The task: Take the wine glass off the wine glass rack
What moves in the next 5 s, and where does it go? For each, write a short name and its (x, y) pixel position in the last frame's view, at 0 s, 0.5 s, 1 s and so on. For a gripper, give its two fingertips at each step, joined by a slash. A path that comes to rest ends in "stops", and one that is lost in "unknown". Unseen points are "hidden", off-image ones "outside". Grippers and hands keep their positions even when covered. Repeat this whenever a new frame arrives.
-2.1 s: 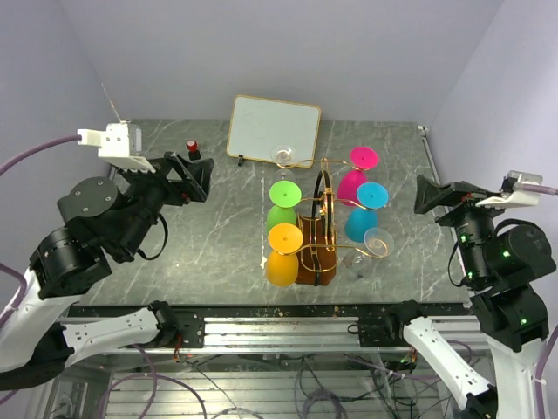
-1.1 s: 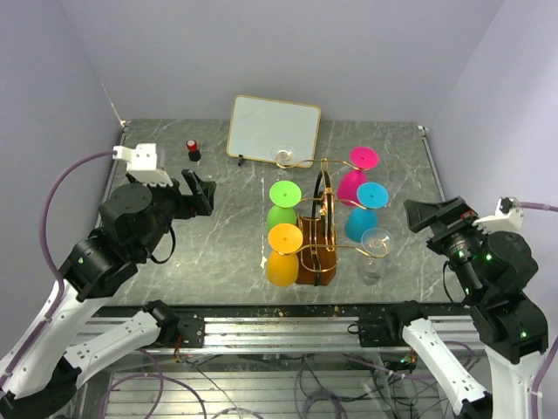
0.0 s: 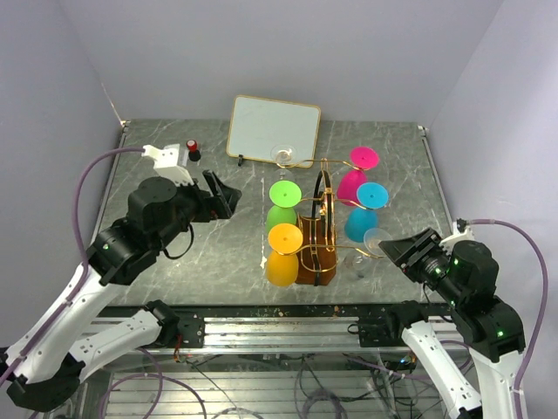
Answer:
clear wine glass: (366, 255) (366, 255) (368, 256) (368, 257) (373, 258) (379, 259) (379, 259) (377, 260) (371, 261) (366, 257) (369, 250)
robot's left gripper: (209, 193)/(239, 191) (224, 202)/(251, 200) (225, 203)/(251, 201) (225, 202)/(252, 200) (225, 202)/(251, 200) (223, 202)/(248, 200) stops
robot's right gripper: (382, 243)/(389, 250) (380, 243)/(383, 246) (382, 242)/(385, 245) (382, 240)/(390, 247) (385, 237)/(387, 239) (387, 236)/(389, 237) (388, 235)/(389, 236) (390, 239)/(390, 240) (382, 241)/(382, 242) (374, 232)/(374, 233) (376, 219)/(376, 221)

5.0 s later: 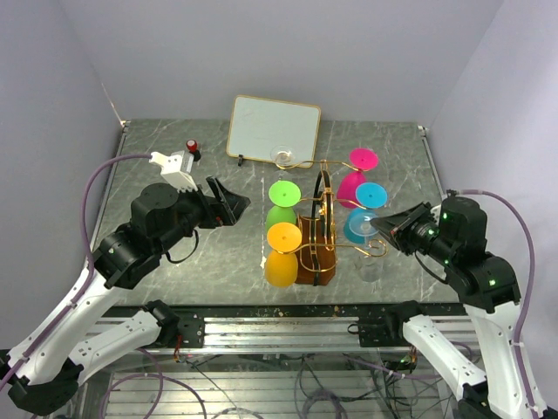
clear wine glass: (366, 251) (405, 236) (447, 216) (403, 205) (356, 193) (335, 188) (330, 190) (329, 192) (328, 196) (302, 186) (241, 187)
robot's left gripper: (221, 200)/(247, 198) (222, 201)/(248, 199) (224, 203)/(250, 201) (240, 194)/(260, 197) (263, 187)/(268, 199) (282, 188)/(268, 201) (285, 193)/(266, 205) (298, 206)/(286, 213) (298, 208)/(297, 208) (283, 202)/(283, 203) (220, 201)/(221, 201)
robot's right gripper: (373, 221)/(374, 222) (409, 214)/(410, 215) (456, 199)/(457, 199) (427, 197)/(427, 196) (392, 185)/(390, 185) (386, 175)/(384, 175) (387, 173)/(385, 173) (385, 174)/(383, 174) (392, 169)/(386, 170) (418, 150)/(415, 163) (435, 181)/(448, 199)

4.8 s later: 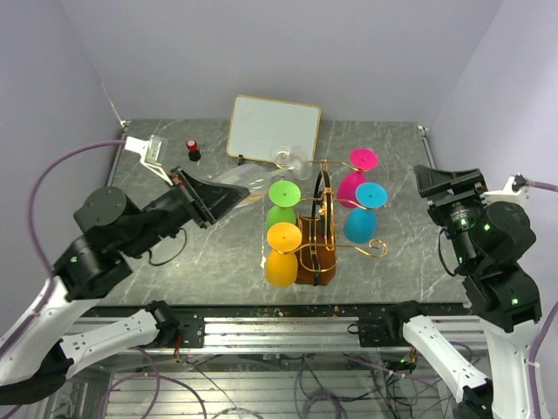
clear wine glass: (255, 178) (223, 199) (199, 209) (194, 187) (190, 181) stops
robot's left gripper: (247, 188)/(248, 188) (209, 220)/(211, 220) (212, 205)/(214, 205) (207, 180)/(209, 180) (201, 177)/(202, 176) (200, 175)/(201, 175) (187, 162)/(205, 159) (187, 177)/(211, 173) (196, 200)/(218, 201) (197, 203)/(219, 208) (197, 202)/(219, 208)
robot's right gripper: (419, 166)/(428, 184) (430, 198)/(445, 215) (431, 213)/(452, 233) (435, 219)/(460, 246) (438, 208)/(467, 235) (442, 207)/(475, 232) (444, 206)/(478, 229) (438, 207)/(472, 226) (410, 196)/(441, 209) (378, 189)/(405, 201) (341, 201)/(356, 185)

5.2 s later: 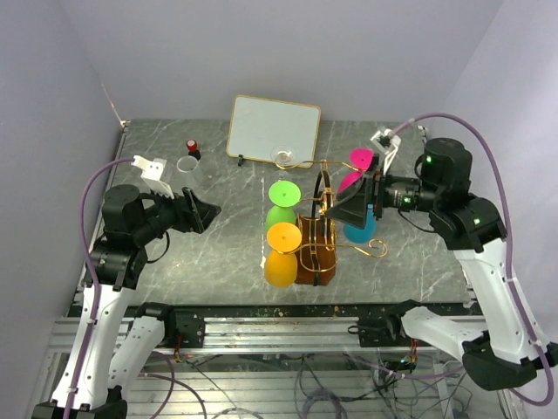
robot's right gripper: (326, 212)/(336, 197) (299, 228)/(309, 215) (283, 241)/(299, 229) (282, 237)/(295, 233) (281, 238)/(294, 235) (287, 235)/(296, 234) (290, 233)/(293, 233) (295, 231)/(296, 232) (294, 228)/(295, 229) (284, 231)/(285, 232) (286, 235)/(286, 235)

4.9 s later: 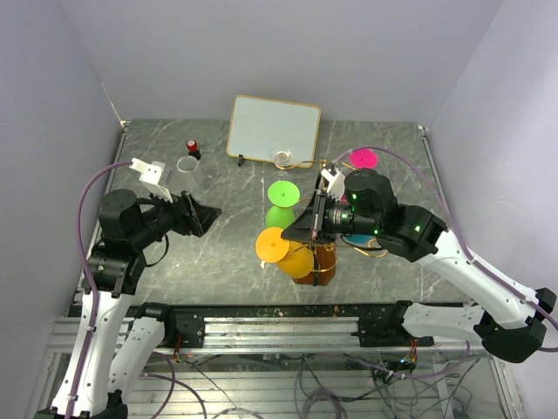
orange wine glass: (285, 253) (295, 257) (300, 241) (265, 228) (241, 216) (271, 183) (291, 163) (268, 164) (245, 164) (236, 167) (231, 173)
robot's left gripper: (198, 202)/(219, 209) (198, 202)/(220, 209) (201, 203)/(222, 210) (198, 202)/(218, 209) (178, 203)/(203, 201) (180, 190)/(199, 184) (206, 159)/(204, 165) (215, 156)/(203, 163) (216, 171)/(202, 181) (214, 175)/(211, 176) (215, 178)/(215, 178)
robot's right gripper: (283, 236)/(283, 236) (297, 233)/(297, 234) (305, 216)/(305, 217) (267, 204)/(267, 205) (251, 194)/(252, 194) (306, 155)/(306, 156) (343, 152)/(342, 152) (314, 145)/(313, 146) (304, 142)/(303, 143) (299, 151)/(298, 151) (328, 169)/(324, 173)

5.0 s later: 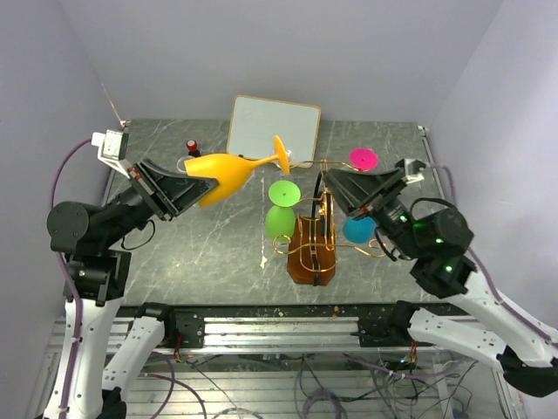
orange wine glass: (230, 173) (198, 197) (182, 212) (177, 215) (178, 209) (180, 206) stops
robot's left gripper: (215, 178)/(215, 178) (198, 185)/(198, 185) (188, 211)/(188, 211) (189, 205)/(189, 205) (192, 202)/(192, 202) (194, 200)/(194, 200) (194, 201)/(196, 200) (179, 191)/(197, 189) (173, 191)/(200, 187) (178, 210)/(204, 210) (181, 212)/(206, 213)
robot's right gripper: (329, 169)/(325, 173) (372, 181)/(377, 185) (406, 185)/(414, 190) (422, 185)/(429, 191) (427, 184)/(436, 190) (429, 183)/(439, 190) (433, 182)/(442, 189) (424, 185)/(434, 193) (398, 200)/(412, 201) (329, 196)/(345, 190) (297, 193)/(314, 188)

